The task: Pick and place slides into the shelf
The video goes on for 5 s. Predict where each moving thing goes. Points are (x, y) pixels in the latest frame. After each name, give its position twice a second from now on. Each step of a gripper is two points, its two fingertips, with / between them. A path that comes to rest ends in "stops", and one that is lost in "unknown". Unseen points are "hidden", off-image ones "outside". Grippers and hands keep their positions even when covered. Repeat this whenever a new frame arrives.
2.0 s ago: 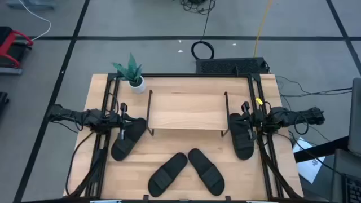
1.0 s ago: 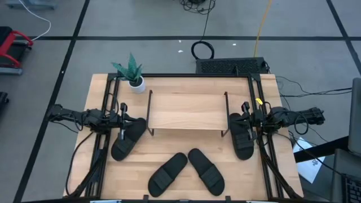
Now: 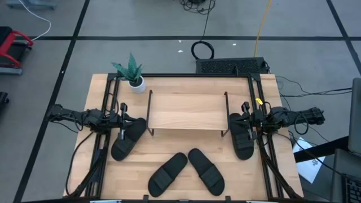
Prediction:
robot's right gripper: (231, 122)/(231, 122) (231, 122)/(231, 122) (231, 121)/(231, 121) (232, 121)/(232, 121) (238, 108)/(238, 107) (245, 111)/(247, 108) (244, 125)/(245, 117) (243, 132)/(243, 124) (245, 138)/(245, 131) (242, 141)/(243, 134) (241, 143)/(242, 137)

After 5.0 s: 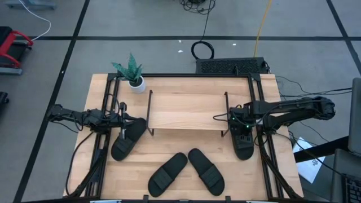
black slide sandal: (241, 136) (242, 137) (244, 135) (248, 129) (249, 121) (247, 119) (241, 119) (228, 114) (218, 108) (217, 106) (215, 106)
robot's right gripper: (241, 143)/(242, 137) (242, 144)/(243, 138) (243, 143)/(243, 142) (247, 136)/(247, 136) (248, 129)/(248, 129) (248, 127)/(248, 127) (241, 129)/(241, 129) (226, 119)/(226, 119) (216, 113)/(216, 113) (215, 110)/(215, 110) (214, 112)/(214, 112)

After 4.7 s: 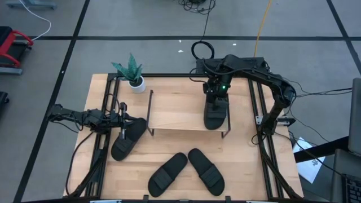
robot's right gripper: (214, 111)/(214, 111) (214, 112)/(213, 112) (213, 114)/(213, 114) (213, 117)/(213, 117) (212, 114)/(212, 114) (212, 112)/(212, 110) (213, 111)/(213, 107) (217, 105)/(216, 99) (217, 120)/(217, 119) (218, 134)/(218, 134) (221, 144)/(221, 144)

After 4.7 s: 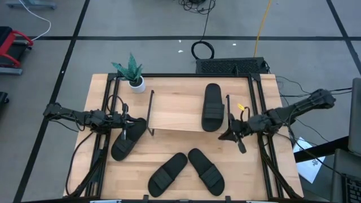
robot's right gripper: (219, 139)/(219, 139) (222, 143)/(222, 143) (224, 141)/(224, 141) (226, 137)/(226, 137) (226, 133)/(226, 133) (225, 136)/(225, 136) (230, 137)/(230, 137) (237, 123)/(237, 123) (241, 127)/(241, 127) (234, 131)/(234, 131) (232, 127)/(232, 127)

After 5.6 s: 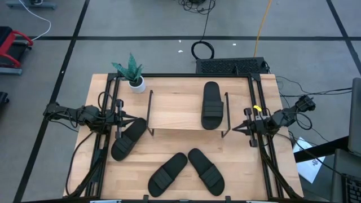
robot's left gripper: (138, 118)/(138, 119) (136, 113)/(136, 114) (130, 104)/(130, 105) (125, 123)/(125, 128) (120, 129)/(119, 138) (128, 133)/(125, 141) (130, 140)/(128, 149) (130, 139)/(128, 150) (124, 148)/(123, 158) (123, 144)/(123, 154) (121, 140)/(121, 149)

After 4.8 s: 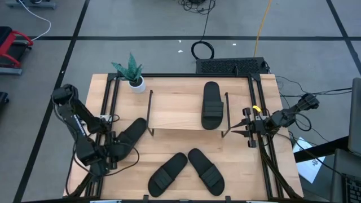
black slide sandal: (129, 139) (127, 132) (126, 129) (127, 130) (127, 130) (129, 127) (133, 120) (134, 115) (128, 133) (128, 154) (141, 157)
robot's left gripper: (121, 143)/(122, 152) (119, 133)/(121, 141) (120, 132)/(123, 139) (115, 134)/(115, 134) (117, 138)/(117, 138) (119, 129)/(119, 129) (125, 123)/(125, 123) (125, 115)/(125, 115) (116, 131)/(116, 131) (116, 155)/(116, 155) (133, 157)/(133, 157)

